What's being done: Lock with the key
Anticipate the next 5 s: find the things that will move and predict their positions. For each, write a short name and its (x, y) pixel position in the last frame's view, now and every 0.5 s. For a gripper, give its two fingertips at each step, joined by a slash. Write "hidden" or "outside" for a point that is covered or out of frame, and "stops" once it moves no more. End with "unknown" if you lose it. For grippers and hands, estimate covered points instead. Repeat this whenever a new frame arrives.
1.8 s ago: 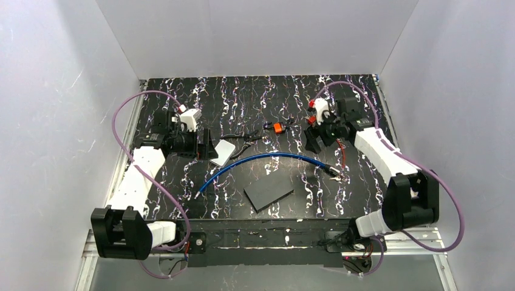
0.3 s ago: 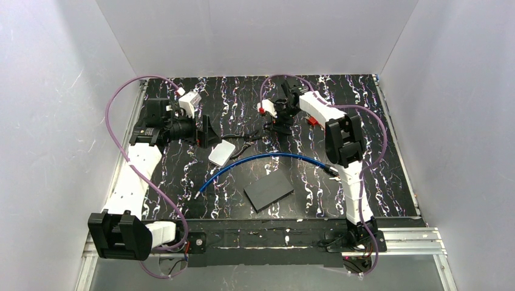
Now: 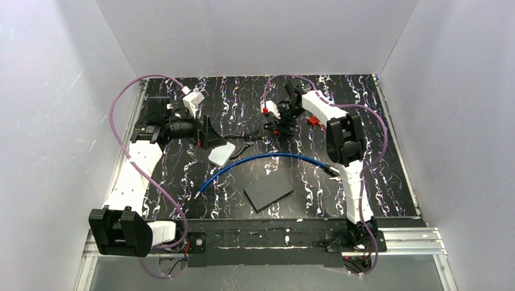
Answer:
orange padlock: (276, 127) (274, 129) (266, 128) (258, 134) (255, 141) (254, 140) (253, 139) (255, 138) (255, 129) (254, 125) (253, 123)
left gripper: (225, 144)/(220, 137) (225, 138)/(220, 132) (228, 138)/(221, 135) (236, 142)/(226, 143) (243, 145)/(234, 146) (245, 145)/(240, 144) (246, 145)/(244, 142) (247, 144)/(245, 141) (248, 134)/(246, 131) (247, 132)/(246, 128) (242, 129)/(240, 126)
right gripper: (274, 131)/(284, 135) (276, 129)/(282, 136) (270, 126)/(274, 135) (263, 132)/(266, 142) (261, 137)/(265, 150) (261, 133)/(266, 150) (262, 128)/(268, 148) (267, 128)/(271, 144) (263, 125)/(262, 137) (259, 122)/(257, 133) (259, 120)/(256, 131)

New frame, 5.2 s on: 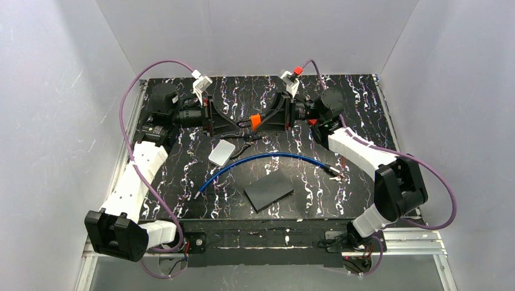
orange padlock: (253, 122) (254, 123) (254, 123) (253, 124) (252, 126) (251, 125) (249, 128) (249, 132) (249, 132) (248, 131) (245, 129)
right gripper: (260, 120)/(257, 130) (260, 121)/(257, 131) (261, 121)/(257, 131) (259, 122)/(255, 132) (258, 123)/(255, 134) (256, 122)/(253, 133) (258, 120)/(256, 130) (261, 125)/(261, 131) (262, 130)/(263, 133) (262, 130)/(263, 133) (271, 124)/(272, 127)

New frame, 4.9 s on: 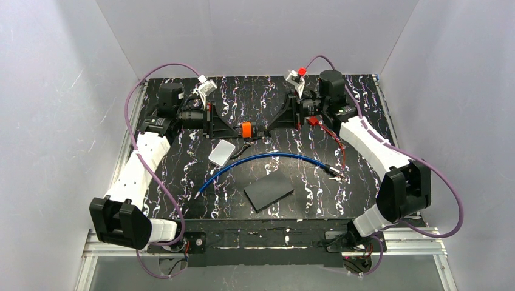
orange padlock: (245, 130) (242, 126) (241, 125) (235, 124) (231, 125) (231, 126) (232, 127) (237, 133) (241, 136) (243, 137) (246, 133)
black-headed keys: (264, 132) (287, 120) (289, 117) (280, 115) (270, 111) (272, 108) (276, 108) hidden hidden hidden hidden
left gripper: (237, 134)/(236, 131) (233, 130)/(231, 126) (231, 129)/(230, 126) (226, 127)/(224, 124) (221, 127)/(220, 124) (222, 128)/(220, 125) (223, 129)/(221, 126) (229, 134)/(228, 130) (235, 137)/(234, 134) (238, 139)/(237, 135) (237, 135)/(236, 128)
right gripper: (267, 126)/(268, 129) (287, 116)/(288, 119) (288, 113)/(290, 115) (280, 111)/(282, 113) (270, 108)/(272, 110) (272, 104)/(275, 107) (275, 105)/(281, 109) (260, 122)/(273, 127) (248, 136)/(262, 146) (245, 139)/(254, 148) (248, 133)/(252, 141)

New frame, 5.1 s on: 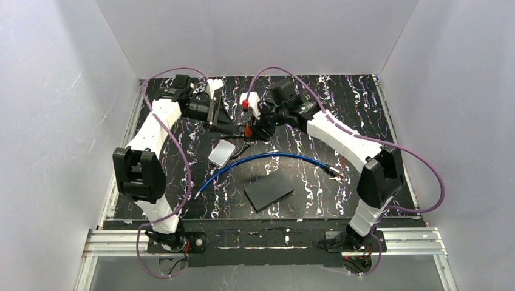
orange padlock: (247, 131) (260, 110) hidden (264, 112) stops
red cable lock: (332, 138) (332, 138) hidden hidden hidden hidden hidden (332, 138) (333, 136) (338, 125) (335, 100)
left gripper: (237, 133)/(236, 125) (214, 111)/(210, 104) (214, 113)/(209, 107) (214, 113)/(209, 107) (211, 116)/(208, 109) (212, 118)/(208, 112) (213, 120)/(208, 114) (214, 122)/(208, 117) (215, 122)/(209, 117) (216, 123)/(212, 117) (224, 122)/(220, 116)
right gripper: (249, 131)/(253, 139) (260, 111)/(265, 119) (261, 109)/(266, 115) (261, 112)/(268, 117) (257, 110)/(269, 113) (274, 114)/(286, 115) (292, 119)/(303, 117) (309, 123)/(319, 120) (313, 119)/(319, 116) (319, 101)/(326, 100) (323, 73)/(329, 73)

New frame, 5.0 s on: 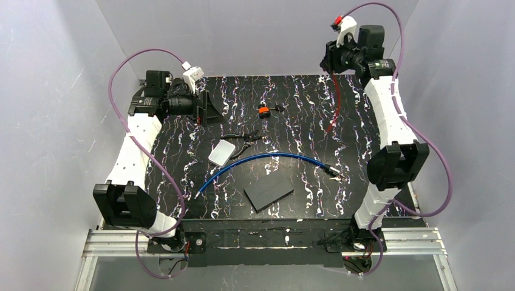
red cable lock: (335, 97) (304, 102) (291, 117) (277, 126) (275, 123) (258, 122) (244, 128) (237, 141) (235, 137) (235, 137) (239, 133)
left gripper: (224, 121)/(220, 116) (246, 133)/(241, 127) (256, 133)/(250, 126) (277, 129)/(274, 122) (280, 122)/(278, 119) (259, 126)/(257, 122) (242, 129)/(241, 126) (233, 137)/(232, 134) (237, 137)/(235, 133) (237, 136)/(235, 133) (238, 133)/(237, 127)
right gripper: (323, 70)/(329, 71) (301, 62)/(304, 66) (289, 76)/(292, 81) (273, 83)/(277, 87) (276, 79)/(280, 83) (298, 76)/(306, 82) (299, 91)/(309, 97) (274, 123)/(272, 133) (254, 152)/(258, 159) stops

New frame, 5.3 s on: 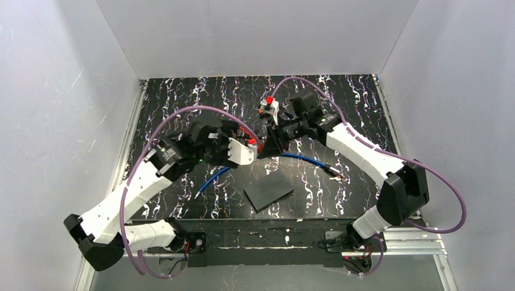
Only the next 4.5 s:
red cable lock: (241, 131) (247, 137) (249, 145) (249, 148) (249, 147) (250, 145) (249, 136) (244, 113) (247, 113) (250, 113)
left gripper: (239, 132)/(238, 125) (210, 153)/(213, 144) (206, 155)/(214, 151) (210, 153)/(216, 150) (214, 153)/(218, 150) (215, 149)/(218, 146) (219, 143)/(221, 140) (232, 127)/(230, 124) (239, 126)/(238, 123) (246, 126)/(245, 122)
right gripper: (257, 153)/(261, 158) (271, 154)/(274, 160) (274, 161)/(278, 166) (274, 163)/(278, 169) (274, 163)/(278, 169) (273, 162)/(277, 168) (268, 155)/(271, 161) (251, 138)/(251, 144) (248, 137)/(248, 143) (245, 136)/(245, 142)

